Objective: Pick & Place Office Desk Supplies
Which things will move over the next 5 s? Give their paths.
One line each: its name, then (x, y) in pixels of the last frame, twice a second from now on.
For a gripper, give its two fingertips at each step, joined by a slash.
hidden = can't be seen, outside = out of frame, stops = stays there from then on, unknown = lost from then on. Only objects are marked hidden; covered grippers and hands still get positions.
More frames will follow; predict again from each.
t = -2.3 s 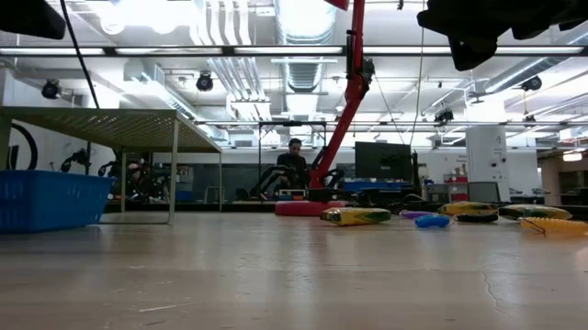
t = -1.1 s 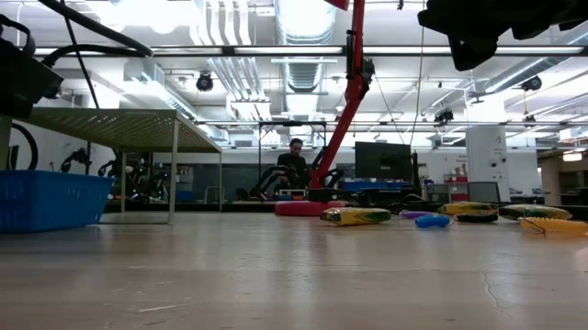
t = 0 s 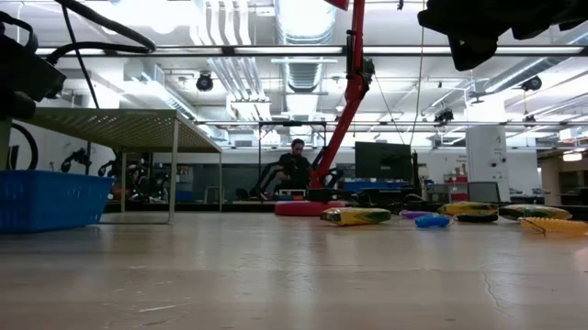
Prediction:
robot's left gripper: outside outside (151, 44)/outside (276, 61)/(281, 21) (312, 106)/(336, 85) (307, 117)/(331, 99) (303, 118)/(329, 101) (313, 142)/(345, 134) (337, 178)/(372, 178) (327, 196)/(359, 202) (326, 211)/(357, 217)

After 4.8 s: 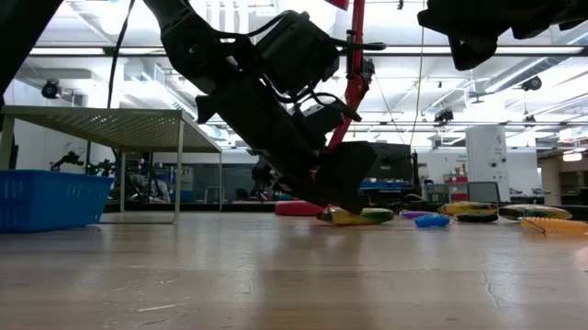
robot's left gripper: (326, 202)/(358, 208) (329, 214)/(356, 220) (335, 215)/(353, 219) (342, 182)/(361, 182) (340, 190)/(359, 189) (339, 194)/(359, 194) (341, 193)/(372, 192) (336, 210)/(364, 215) (338, 217)/(362, 223) (342, 220)/(358, 224) (341, 221)/(357, 224)

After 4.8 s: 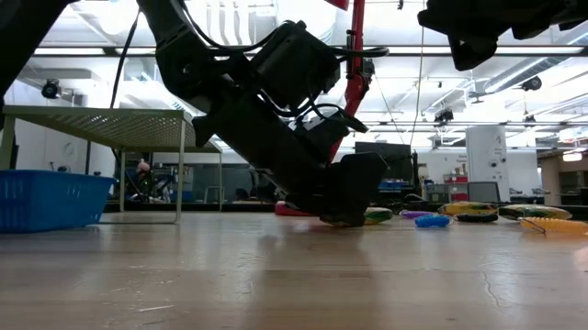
yellow and green crayon box: (356, 216) (351, 188) (345, 160) (281, 74) (188, 5) hidden hidden hidden hidden hidden hidden
robot's left gripper: (341, 221)/(357, 224) (341, 215)/(355, 219) (338, 166)/(352, 166) (281, 81)/(288, 73) outside outside outside outside outside outside outside

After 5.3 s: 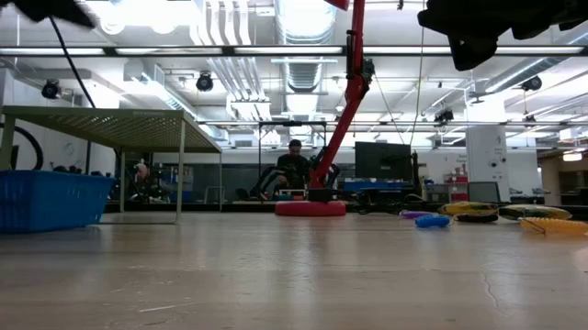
robot's left gripper: (102, 24)/outside outside outside outside outside outside outside stops
robot's right gripper: (426, 10)/(419, 20) (426, 11)/(419, 20) (426, 10)/(419, 20) (426, 10)/(419, 20) (424, 7)/(417, 16) (423, 6)/(417, 17) (423, 7)/(417, 17) (411, 14)/(408, 24) outside (360, 55)/(371, 61) (427, 91)/(456, 87)

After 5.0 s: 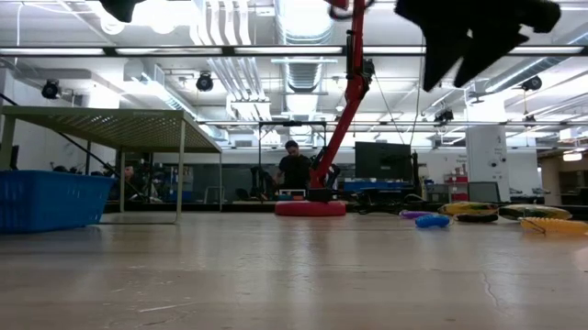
yellow and green crayon box: (468, 209) (468, 209) (468, 209) (468, 209) (468, 209) (468, 209) (468, 210) (467, 211) (464, 211) (462, 212) (450, 215)
blue coil keychain: (433, 221) (433, 221) (433, 221) (433, 221) (433, 221) (433, 221) (433, 221) (433, 221) (433, 221) (433, 221) (421, 222)
purple coil keychain: (419, 214) (419, 214) (419, 214) (419, 214) (419, 214) (419, 214) (419, 214) (419, 214) (418, 214) (415, 215) (406, 216)
black coil keychain: (476, 217) (476, 217) (476, 217) (476, 217) (476, 217) (476, 217) (476, 217) (476, 217) (476, 217) (479, 218) (496, 220)
robot's right gripper: (427, 91)/(456, 87) (450, 110)/(473, 104) (457, 152)/(475, 145) (470, 187)/(483, 177) (447, 180)/(468, 176) (438, 181)/(458, 179) (452, 207)/(473, 202) (449, 212)/(471, 208) (439, 215)/(461, 211) stops

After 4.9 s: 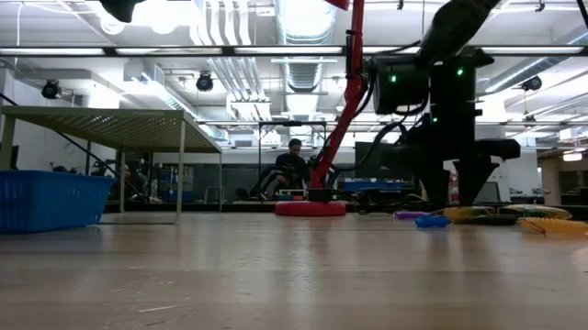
yellow and green crayon box: (463, 214) (398, 218) stops
blue coil keychain: (433, 221) (374, 228) stops
purple coil keychain: (412, 215) (383, 216) hidden hidden hidden hidden hidden hidden hidden hidden hidden
robot's right gripper: (439, 219)/(463, 214) (358, 192)/(382, 203) (343, 152)/(353, 161) (380, 136)/(367, 134) (426, 193)/(401, 184) (405, 200)/(382, 189) (407, 217)/(385, 203) (407, 223)/(386, 209) (398, 221)/(381, 211) (402, 224)/(388, 217) (399, 223)/(393, 220)

